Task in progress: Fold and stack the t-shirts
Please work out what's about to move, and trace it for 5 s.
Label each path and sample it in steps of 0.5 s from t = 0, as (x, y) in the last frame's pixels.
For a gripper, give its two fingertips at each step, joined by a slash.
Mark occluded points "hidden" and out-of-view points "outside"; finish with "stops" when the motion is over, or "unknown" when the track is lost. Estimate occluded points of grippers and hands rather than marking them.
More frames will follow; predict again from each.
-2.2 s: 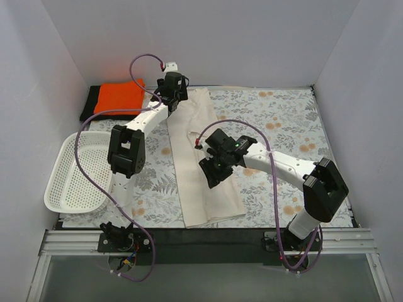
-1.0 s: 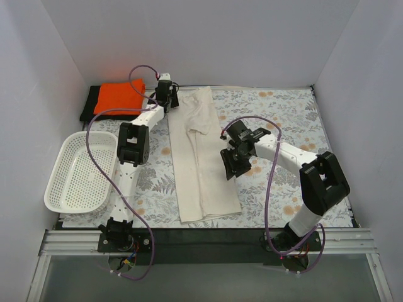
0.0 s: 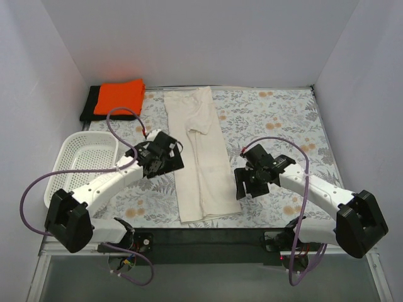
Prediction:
cream t-shirt: (200, 155) (200, 155) (200, 155) (200, 155) (200, 155) (200, 155) (200, 155) (202, 161) (201, 156) (199, 141) (198, 137)
robot's left gripper: (159, 173)/(179, 166) (167, 217)/(185, 212) (168, 219)/(186, 214) (170, 219)/(187, 214) (170, 219)/(187, 214) (173, 219)/(186, 216) (180, 220)/(185, 218) (180, 225)/(183, 224) (179, 217)/(182, 216) (173, 166)/(175, 165) (170, 149)/(172, 148)
robot's right gripper: (238, 198)/(250, 196) (237, 204)/(246, 203) (237, 208)/(244, 207) (239, 209)/(244, 208) (239, 209)/(241, 209) (240, 209)/(240, 209) (240, 209)/(240, 209) (245, 216)/(245, 216) (240, 200)/(240, 200) (234, 156)/(234, 156) (228, 141)/(228, 141)

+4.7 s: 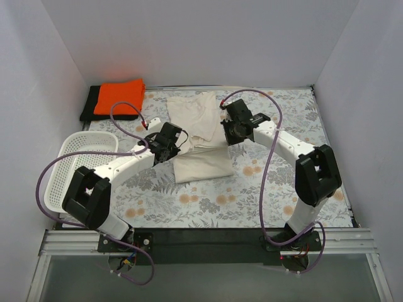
robot's left gripper: (170, 152)/(172, 151) (171, 150)/(173, 149) (172, 149)/(174, 148) (163, 147)/(179, 140) (184, 159)/(191, 157) (184, 169)/(190, 167) (180, 164)/(188, 161) (179, 142)/(184, 140) (171, 141)/(179, 137) (182, 170)/(187, 168) (179, 177)/(182, 175)
robot's right gripper: (229, 142)/(229, 142) (228, 141)/(228, 141) (229, 142)/(229, 142) (226, 140)/(232, 139) (212, 142)/(215, 142) (210, 141)/(213, 141) (218, 129)/(221, 129) (216, 126)/(219, 126) (225, 135)/(227, 136) (200, 163)/(201, 163) (205, 173)/(206, 173)

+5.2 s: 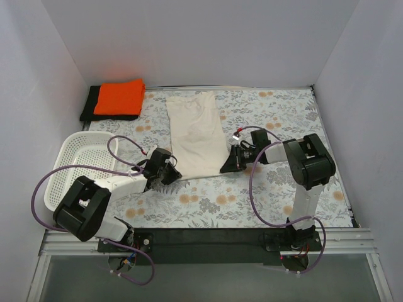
cream t-shirt: (198, 136) (198, 137) (198, 137) (200, 143) (201, 161) (201, 161) (201, 161) (201, 161) (203, 169) (203, 173) (202, 166)
robot's left gripper: (179, 177)/(181, 175) (174, 179)/(179, 176) (174, 166)/(183, 162) (177, 179)/(186, 176) (167, 202)/(184, 196) (170, 209)/(184, 203) (177, 209)/(185, 206) (182, 208)/(186, 206) (182, 208)/(185, 207) (185, 231)/(189, 230) (171, 178)/(174, 176)
robot's right gripper: (219, 171)/(220, 171) (228, 170)/(230, 170) (216, 158)/(221, 157) (218, 173)/(224, 171) (225, 195)/(236, 191) (233, 200)/(244, 199) (233, 202)/(244, 201) (235, 202)/(243, 201) (237, 203)/(237, 203) (249, 217)/(249, 217) (229, 161)/(230, 161)

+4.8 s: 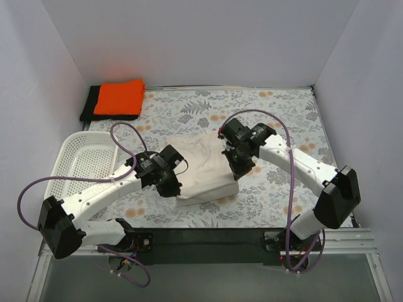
cream t-shirt: (203, 169) (201, 163) (199, 158) (199, 158) (199, 157) (198, 157) (198, 157) (198, 157) (198, 155) (198, 153) (198, 152)
robot's left gripper: (176, 195)/(180, 193) (166, 160)/(168, 158) (168, 151)/(171, 149) (168, 151)/(171, 149) (169, 149)/(171, 148) (158, 148)/(173, 143) (156, 154)/(173, 149) (165, 142)/(172, 140) (164, 134)/(177, 130) (175, 135)/(181, 134) (177, 133)/(183, 131)
robot's right gripper: (236, 179)/(236, 179) (223, 147)/(223, 147) (223, 139)/(223, 139) (222, 143)/(223, 143) (223, 143)/(223, 143) (223, 144)/(229, 142) (216, 142)/(223, 138) (215, 142)/(221, 139) (209, 136)/(215, 134) (206, 133)/(209, 132) (221, 129)/(224, 130)

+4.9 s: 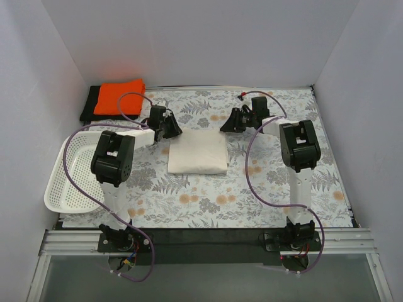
cream t-shirt: (198, 152) (198, 152) (199, 152) (204, 153) (207, 155) (208, 153) (208, 153) (208, 152) (208, 152) (208, 152) (185, 126)
robot's left gripper: (177, 133)/(182, 131) (172, 126)/(182, 122) (171, 162)/(175, 160) (176, 169)/(180, 167) (154, 161)/(169, 149) (140, 177)/(156, 163) (144, 182)/(159, 168) (159, 172)/(173, 155) (174, 165)/(185, 147) (188, 157)/(191, 153) (173, 124)/(176, 123)
robot's right gripper: (220, 129)/(223, 130) (207, 134)/(210, 134) (206, 168)/(208, 168) (223, 165)/(224, 166) (206, 155)/(213, 150) (184, 180)/(190, 172) (188, 176)/(188, 176) (190, 167)/(190, 166) (191, 167)/(191, 167) (190, 167)/(190, 166) (194, 174)/(204, 164)

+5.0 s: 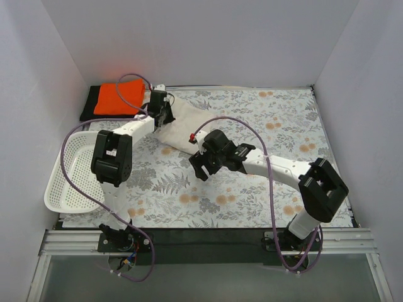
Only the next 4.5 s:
cream t-shirt: (183, 125) (164, 114) (145, 104) (127, 94) (123, 95) (119, 96) (115, 97) stops
robot's left gripper: (169, 118)/(172, 117) (144, 93)/(146, 93) (112, 79)/(116, 79) (104, 84)/(107, 84) (98, 90)/(101, 91) (86, 88)/(101, 89) (104, 102)/(123, 98) (161, 130)/(182, 123) (115, 155)/(133, 142) (110, 167)/(127, 153)
robot's right gripper: (197, 175)/(207, 165) (210, 182)/(222, 171) (207, 184)/(218, 175) (207, 184)/(218, 175) (207, 184)/(220, 176) (208, 183)/(221, 175) (230, 154)/(246, 152) (279, 134)/(301, 137) (289, 152)/(316, 156) (297, 157)/(326, 160)

